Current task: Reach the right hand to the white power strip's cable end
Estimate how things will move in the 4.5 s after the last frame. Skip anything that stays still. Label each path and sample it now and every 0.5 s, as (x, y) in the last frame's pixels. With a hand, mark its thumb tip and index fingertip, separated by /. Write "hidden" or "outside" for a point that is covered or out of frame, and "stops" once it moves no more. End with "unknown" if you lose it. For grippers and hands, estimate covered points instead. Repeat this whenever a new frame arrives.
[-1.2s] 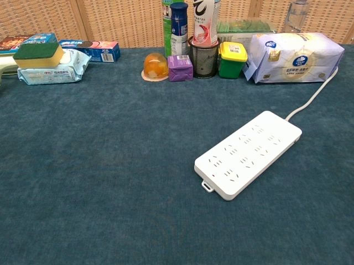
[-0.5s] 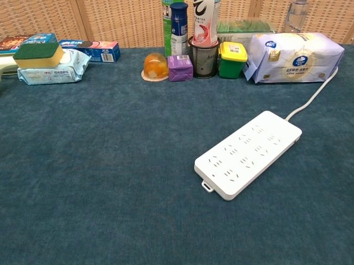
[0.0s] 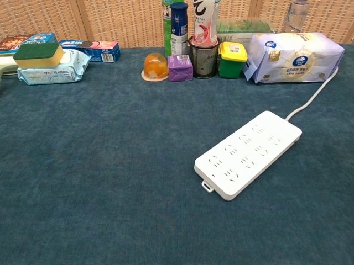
five-fingered robot hand: outside (331, 100)/(296, 102) (296, 118)/(269, 120) (287, 121)/(263, 123) (291, 119)/(270, 123) (293, 120)/(272, 123) (297, 123)/(276, 127) (296, 119)/(275, 124) (304, 90)/(279, 92) (319, 52)/(288, 51)

